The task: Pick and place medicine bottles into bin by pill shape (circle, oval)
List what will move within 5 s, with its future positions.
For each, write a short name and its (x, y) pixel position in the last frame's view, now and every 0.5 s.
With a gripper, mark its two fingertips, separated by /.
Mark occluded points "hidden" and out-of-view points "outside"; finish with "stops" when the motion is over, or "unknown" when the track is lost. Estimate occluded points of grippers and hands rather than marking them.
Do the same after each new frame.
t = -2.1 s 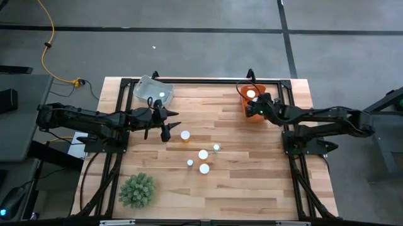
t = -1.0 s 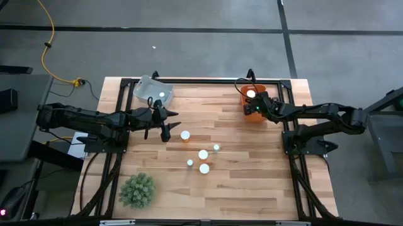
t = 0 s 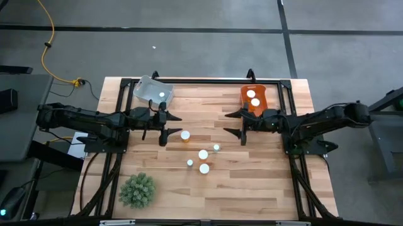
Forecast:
robot's left gripper: (182, 120)/(182, 129) (179, 119)/(179, 128) (172, 116)/(172, 125) (172, 117)/(172, 125) (178, 121)/(178, 131) stops
robot's right gripper: (223, 128)/(224, 116) (223, 128)/(224, 116) (223, 128)/(224, 116) (223, 127)/(224, 116) (223, 128)/(224, 116) (223, 128)/(224, 116) (223, 127)/(225, 115) (224, 132)/(224, 120) (223, 140)/(223, 130) (221, 150)/(222, 141) (216, 156)/(218, 148)

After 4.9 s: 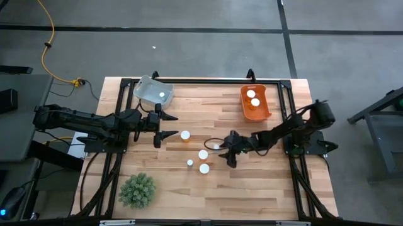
small white pill bottle: (216, 149) (216, 149) (216, 148) (216, 148) (210, 149) (201, 141) (195, 130) (193, 126) stops
robot's left gripper: (178, 120)/(179, 131) (178, 120)/(179, 131) (178, 120)/(179, 131) (178, 120)/(179, 131) (178, 120)/(179, 131) (178, 120)/(178, 132) (178, 119)/(178, 131) (185, 118)/(186, 130) (193, 118)/(194, 130) stops
robot's right gripper: (218, 156)/(219, 148) (214, 155)/(216, 147) (214, 153)/(215, 148) (214, 152)/(215, 149) (210, 153)/(211, 149) (201, 142)/(201, 138) (193, 128)/(193, 125) (190, 130)/(190, 126) stops

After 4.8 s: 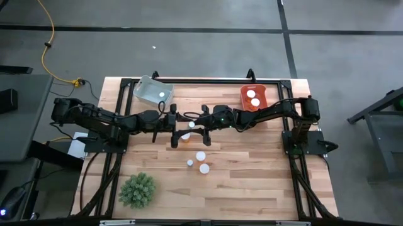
small white pill bottle: (191, 126) (191, 126) (192, 126) (179, 115) (167, 103) (154, 92) (154, 91) (154, 91) (153, 93) stops
robot's left gripper: (193, 121)/(194, 130) (194, 122)/(194, 128) (194, 123)/(194, 127) (185, 116)/(185, 121) (173, 106)/(175, 110) (153, 89)/(157, 91) stops

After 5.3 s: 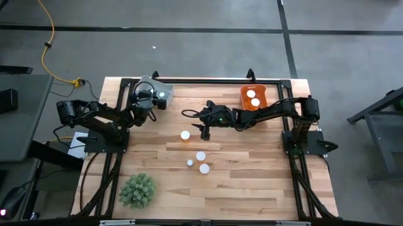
robot's left gripper: (152, 90)/(156, 91) (153, 91)/(157, 92) (153, 90)/(159, 92) (153, 89)/(160, 91) (158, 89)/(166, 94) (181, 117)/(181, 128) stops
robot's right gripper: (192, 124)/(193, 116) (195, 118)/(197, 111) (195, 118)/(198, 111) (194, 118)/(196, 110) (196, 118)/(198, 109) (216, 115)/(218, 107) (217, 118)/(218, 109) (217, 118)/(218, 110) (213, 127)/(214, 119) (205, 154)/(204, 145) (200, 156)/(200, 147)

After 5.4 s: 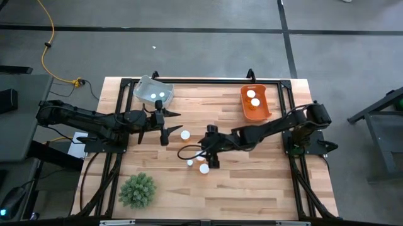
robot's right gripper: (199, 155)/(199, 143) (201, 156)/(202, 142) (200, 161)/(200, 148) (198, 162)/(199, 149) (198, 162)/(199, 150) (199, 159)/(200, 150) (203, 152)/(204, 143) (226, 129)/(230, 122) (246, 102)/(253, 98) stops

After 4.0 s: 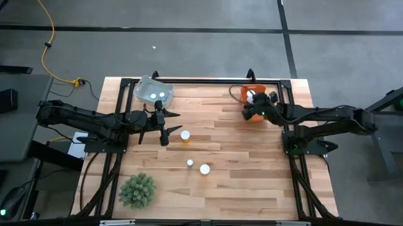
robot's left gripper: (180, 116)/(182, 126) (180, 115)/(182, 125) (180, 115)/(182, 125) (180, 115)/(182, 125) (180, 115)/(182, 125) (180, 115)/(182, 125) (180, 115)/(182, 125) (180, 115)/(182, 125) (184, 132)/(183, 142) (193, 147)/(190, 157) (196, 157)/(191, 167)
robot's right gripper: (247, 101)/(253, 97) (245, 99)/(251, 96) (245, 100)/(251, 97) (245, 100)/(251, 97) (244, 101)/(251, 97) (244, 99)/(251, 95) (221, 113)/(223, 103) (219, 120)/(221, 109) stops

